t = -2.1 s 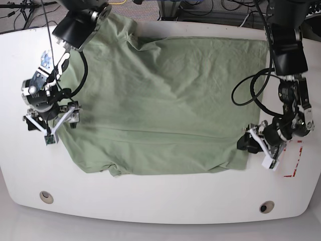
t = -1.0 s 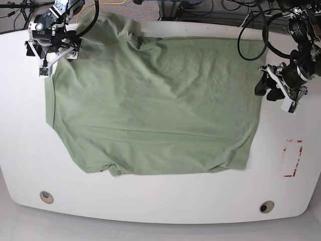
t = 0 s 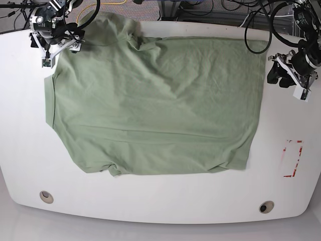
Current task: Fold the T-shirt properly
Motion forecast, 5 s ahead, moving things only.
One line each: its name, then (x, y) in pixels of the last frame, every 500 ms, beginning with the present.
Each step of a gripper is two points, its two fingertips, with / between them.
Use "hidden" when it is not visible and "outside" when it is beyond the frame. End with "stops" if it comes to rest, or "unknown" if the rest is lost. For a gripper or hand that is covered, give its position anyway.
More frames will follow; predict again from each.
green T-shirt: (153, 99) (153, 99) (153, 99) (153, 99) (153, 99) (153, 99) (153, 98) (152, 95) stops
robot's left gripper: (280, 90)/(270, 87) (286, 86)/(276, 82) (291, 81)/(281, 77) (295, 75)/(280, 71) (281, 60)/(264, 55) (265, 59)/(248, 54) (252, 52)/(249, 50) (264, 59)/(261, 58) (267, 78)/(265, 77) (276, 57)/(264, 52) (275, 46)/(262, 42)
robot's right gripper: (73, 52)/(49, 49) (81, 53)/(59, 49) (73, 52)/(68, 51) (71, 52)/(70, 52) (71, 52)/(70, 52) (71, 52)/(70, 52) (69, 51)/(68, 51) (63, 54)/(62, 54) (61, 57)/(61, 57) stops

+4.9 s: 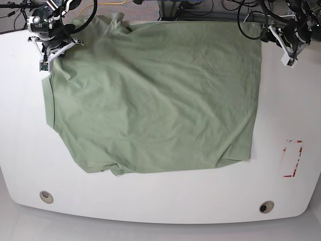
green T-shirt: (151, 92) (151, 92) (152, 92) (152, 91) (153, 92) (152, 99) (149, 107) (148, 110) stops
robot's left gripper: (276, 48)/(263, 44) (266, 49)/(253, 45) (248, 45)/(237, 40) (249, 39)/(248, 39) (257, 52)/(255, 51) (267, 75)/(265, 74) (269, 97)/(267, 96) (263, 108)/(261, 107) (261, 102)/(259, 101) (261, 95)/(259, 94) (259, 92)/(258, 91)
robot's right gripper: (61, 57)/(60, 57) (61, 56)/(60, 56) (61, 54)/(60, 54) (61, 54)/(61, 54) (62, 55)/(61, 55) (60, 66)/(59, 66) (55, 80)/(54, 80) (55, 87)/(54, 87) (54, 92)/(53, 91) (53, 96)/(52, 95) (50, 106)/(49, 106)

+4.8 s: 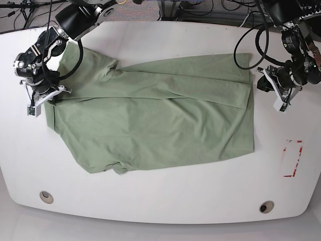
green T-shirt: (148, 111) (148, 112) (148, 112) (148, 112) (148, 112) (148, 112) (149, 113) (150, 114) (153, 116) stops
robot's left gripper: (261, 93)/(259, 92) (256, 90)/(255, 89) (257, 90)/(255, 90) (256, 91)/(255, 90) (256, 90)/(255, 90) (257, 90)/(255, 90) (260, 91)/(258, 90) (261, 90)/(259, 90) (259, 87)/(257, 87) (257, 87)/(255, 86) (248, 85)/(246, 84)
robot's right gripper: (53, 102)/(52, 102) (53, 110)/(52, 110) (62, 110)/(40, 106) (70, 85)/(44, 81) (75, 68)/(52, 63) (79, 70)/(58, 65) (70, 67)/(70, 66) (77, 91)/(76, 91) (82, 127)/(81, 127) (79, 137)/(79, 137) (82, 149)/(79, 148)

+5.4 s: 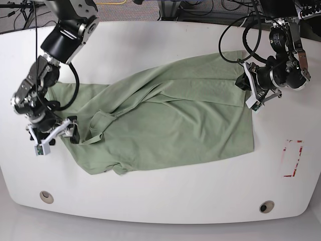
robot's left gripper: (238, 90)/(237, 89) (236, 79)/(229, 75) (232, 78)/(225, 73) (235, 84)/(227, 80) (244, 81)/(235, 77) (249, 88)/(241, 85) (252, 82)/(244, 79) (254, 81)/(237, 74) (251, 82)/(234, 75) (237, 75)/(233, 73) (252, 74)/(250, 73)
robot's right gripper: (78, 147)/(60, 147) (54, 110)/(30, 109) (51, 96)/(31, 92) (56, 96)/(39, 91) (52, 94)/(48, 93) (56, 96)/(53, 96) (56, 96)/(53, 96) (56, 96)/(54, 95) (56, 96)/(54, 95) (56, 96)/(54, 95) (55, 90)/(53, 90)

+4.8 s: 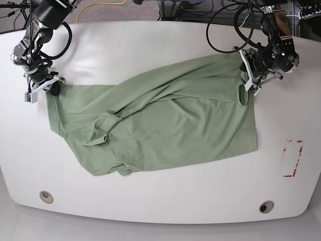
green T-shirt: (156, 116) (156, 107) (160, 94) (161, 85) stops
robot's left gripper: (243, 74)/(241, 73) (262, 76)/(260, 75) (275, 74)/(273, 73) (280, 63)/(278, 61) (279, 55)/(276, 52) (294, 79)/(284, 71) (297, 98)/(286, 91) (294, 98)/(282, 91) (293, 98)/(282, 91) (293, 98)/(282, 91) (293, 96)/(282, 88)
robot's right gripper: (56, 94)/(53, 94) (54, 81)/(51, 81) (60, 54)/(56, 54) (61, 42)/(57, 43) (61, 43)/(57, 43) (69, 51)/(44, 53) (78, 72)/(53, 75) (117, 70)/(92, 80) (131, 66)/(108, 81) (117, 74)/(116, 75) (126, 82)/(125, 83)

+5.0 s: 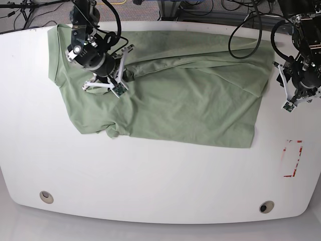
robot's left gripper: (293, 96)/(282, 88) (292, 91)/(281, 84) (291, 95)/(280, 88) (282, 112)/(270, 106) (282, 115)/(270, 109) (288, 123)/(276, 117) (287, 144)/(275, 141) (276, 138)/(255, 139) (259, 138)/(240, 141) (244, 141)/(240, 141) (253, 145)/(252, 145)
robot's right gripper: (126, 82)/(125, 83) (132, 99)/(129, 102) (117, 100)/(94, 114) (74, 118)/(50, 120) (79, 125)/(59, 124) (91, 124)/(75, 123) (85, 124)/(84, 124) (84, 122)/(83, 122) (82, 121)/(81, 121) (78, 126)/(77, 126) (70, 129)/(69, 129)

